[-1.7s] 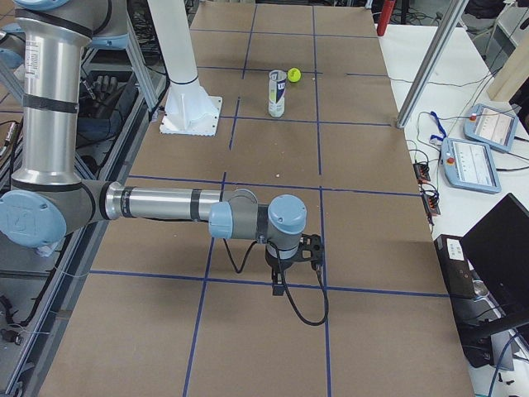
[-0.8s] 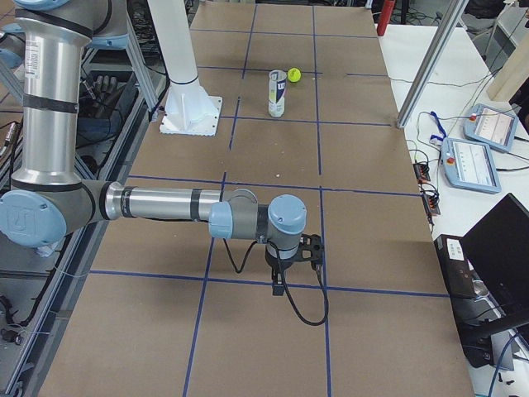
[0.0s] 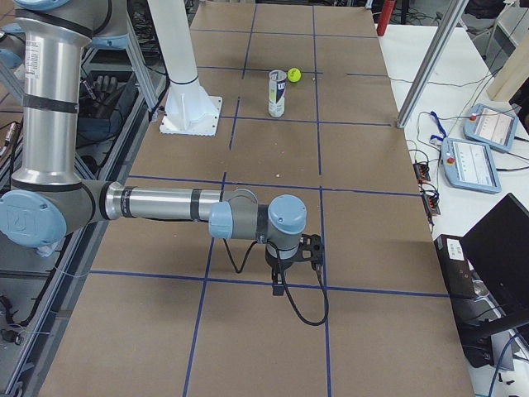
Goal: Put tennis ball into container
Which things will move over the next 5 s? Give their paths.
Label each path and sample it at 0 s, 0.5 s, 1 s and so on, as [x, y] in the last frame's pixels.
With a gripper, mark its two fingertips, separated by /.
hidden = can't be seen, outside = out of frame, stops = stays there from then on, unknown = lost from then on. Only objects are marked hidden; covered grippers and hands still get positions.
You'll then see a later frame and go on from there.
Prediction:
yellow tennis ball: [293, 75] [293, 75] [293, 75] [293, 75] [293, 75] [293, 75] [294, 74] [295, 72] [294, 68] [291, 62] [287, 56]
robot's left gripper: outside outside [307, 14]/[306, 20] [304, 41]/[305, 48] [298, 60]/[300, 68] [294, 69]/[295, 78] [291, 76]/[292, 85] [292, 79]/[293, 85] [292, 68]/[293, 73] [289, 57]/[292, 62] [284, 54]/[289, 59]

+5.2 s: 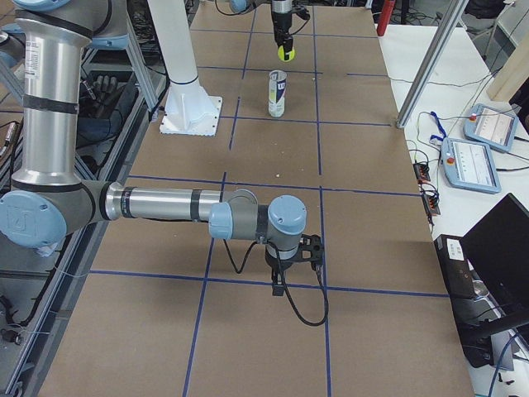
yellow tennis ball: [286, 53] [282, 62] [281, 71] [279, 78] stops
robot's left gripper: [281, 60]/[286, 65] [277, 68]/[282, 73] [276, 65]/[283, 73] [279, 58]/[285, 67] [305, 39]/[305, 48] [318, 23]/[317, 31] [319, 24]/[319, 32] [324, 25]/[323, 33] [323, 8]/[322, 16] outside outside

